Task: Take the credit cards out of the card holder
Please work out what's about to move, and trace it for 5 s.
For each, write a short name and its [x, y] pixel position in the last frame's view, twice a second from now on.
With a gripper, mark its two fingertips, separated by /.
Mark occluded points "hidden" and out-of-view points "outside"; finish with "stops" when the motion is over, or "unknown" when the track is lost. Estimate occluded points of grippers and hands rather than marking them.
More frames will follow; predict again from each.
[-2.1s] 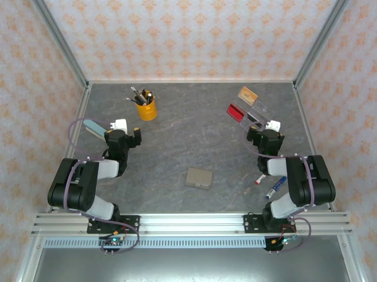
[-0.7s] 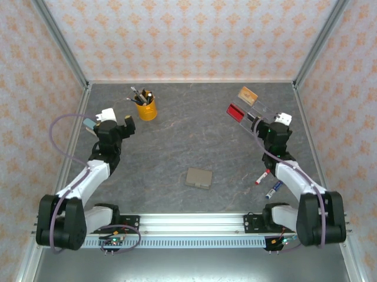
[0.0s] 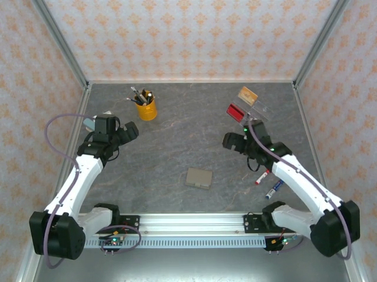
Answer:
grey card holder wallet: [199, 178] [199, 178] [199, 178] [199, 177] [200, 176] [200, 176] [200, 174] [199, 170] [197, 165] stops
robot's left gripper: [112, 137]/[132, 128] [109, 142]/[129, 133] [108, 142]/[129, 133] [108, 142]/[129, 133] [108, 142]/[129, 133] [108, 142]/[129, 133] [109, 142]/[129, 133] [120, 148]/[139, 138] [152, 160]/[167, 153] [168, 164]/[180, 157] [179, 165]/[187, 160]
robot's right gripper: [228, 140]/[248, 146] [194, 170]/[212, 158] [192, 184]/[201, 170] [194, 184]/[202, 170] [196, 186]/[203, 170] [197, 187]/[203, 173] [196, 182]/[202, 173] [191, 171]/[199, 168] [189, 164]/[197, 164] [189, 160]/[198, 161] [200, 159]/[205, 160]

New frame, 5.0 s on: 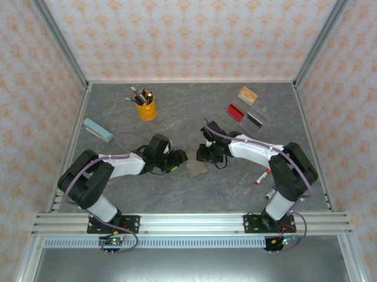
grey card holder wallet: [195, 164] [196, 164] [197, 163] [183, 162] [168, 161] [164, 163] [164, 165] [164, 166] [168, 166] [175, 165] [176, 165]
robot's left gripper: [179, 165]/[187, 159] [184, 164]/[190, 159] [188, 161]/[190, 160] [165, 151]/[166, 151] [154, 151]/[154, 151] [166, 150]/[181, 152] [136, 162]/[155, 155] [147, 164]/[162, 156] [152, 167]/[163, 162] [166, 170]/[173, 166] [163, 170]/[168, 166]
robot's right gripper: [199, 159]/[205, 159] [202, 162]/[207, 163] [202, 162]/[207, 163] [206, 144]/[223, 148] [211, 146]/[231, 151] [215, 145]/[234, 152] [193, 154]/[209, 159] [178, 159]/[192, 163] [181, 159]/[194, 163] [184, 160]/[195, 162] [173, 162]/[183, 161]

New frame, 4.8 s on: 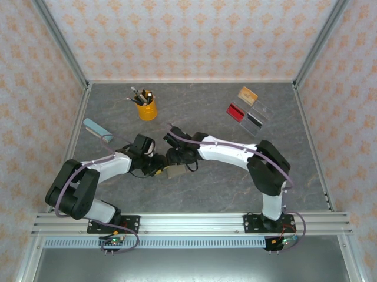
robot's left gripper: [162, 170]/[168, 166] [164, 169]/[168, 166] [165, 168]/[168, 166] [166, 167]/[168, 165] [166, 166]/[168, 165] [166, 166]/[168, 165] [166, 166]/[168, 165] [167, 166]/[168, 165] [166, 166]/[168, 165] [167, 168]/[173, 164] [172, 166]/[175, 163]
robot's right gripper: [172, 160]/[182, 159] [175, 165]/[185, 163] [177, 164]/[184, 162] [179, 162]/[184, 162] [178, 157]/[188, 157] [176, 162]/[185, 160] [179, 161]/[183, 160] [180, 159]/[183, 160] [183, 158]/[187, 159] stops

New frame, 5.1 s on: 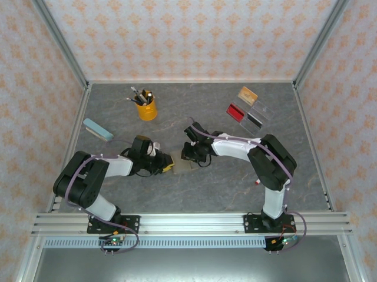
grey card holder wallet: [181, 162] [181, 159] [182, 159] [184, 159] [189, 160] [190, 159] [190, 159] stops
robot's left gripper: [173, 166]/[175, 164] [174, 161]/[174, 161] [174, 161]/[174, 161] [174, 162]/[174, 162] [172, 163]/[172, 163] [175, 162]/[180, 158] [179, 161]/[184, 157] [180, 161]/[185, 157] [182, 157]/[182, 157] stops
robot's right gripper: [184, 158]/[188, 159] [184, 158]/[192, 159] [180, 159]/[188, 158] [183, 158]/[185, 158] [193, 156]/[193, 156] [193, 154]/[196, 154] [194, 156]/[197, 156] [192, 156]/[194, 156] [192, 155]/[196, 156] [186, 153]/[194, 153] [194, 156]/[196, 156]

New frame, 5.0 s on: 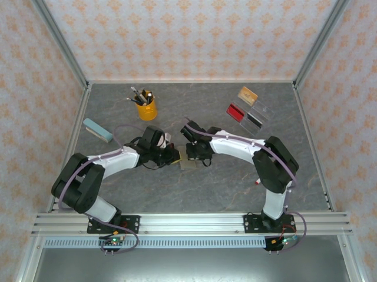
robot's left gripper: [181, 159]/[181, 159] [178, 160]/[179, 160] [169, 164]/[180, 158] [148, 156]/[165, 146] [153, 158]/[170, 149] [172, 159]/[183, 154] [178, 158]/[187, 154] [178, 159]/[187, 155] [180, 160]/[188, 156] [184, 159]/[192, 156] [188, 160]/[198, 156]
robot's right gripper: [194, 156]/[196, 156] [197, 155]/[202, 155] [195, 158]/[196, 158] [187, 147]/[188, 147] [202, 152]/[203, 152] [213, 154]/[214, 154] [214, 157]/[214, 157] stops

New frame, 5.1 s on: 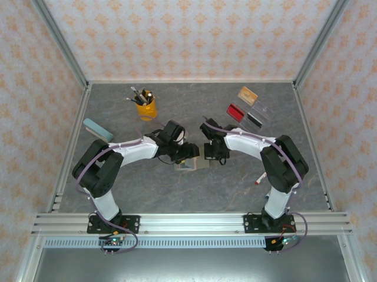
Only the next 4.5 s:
robot's left gripper: [190, 159]/[199, 156] [191, 158]/[198, 156] [190, 157]/[195, 155] [192, 158]/[193, 158] [187, 155]/[189, 154] [172, 157]/[178, 154] [174, 162]/[180, 158] [178, 161]/[182, 159] [182, 159]/[186, 157] [193, 156]/[197, 154]
robot's right gripper: [213, 157]/[213, 157] [206, 158]/[207, 158] [208, 153]/[214, 153] [203, 150]/[208, 150] [197, 153]/[200, 154] [195, 157]/[198, 158] [195, 160]/[200, 160] [195, 160]/[200, 160] [195, 159]/[200, 159] [204, 151]/[208, 152]

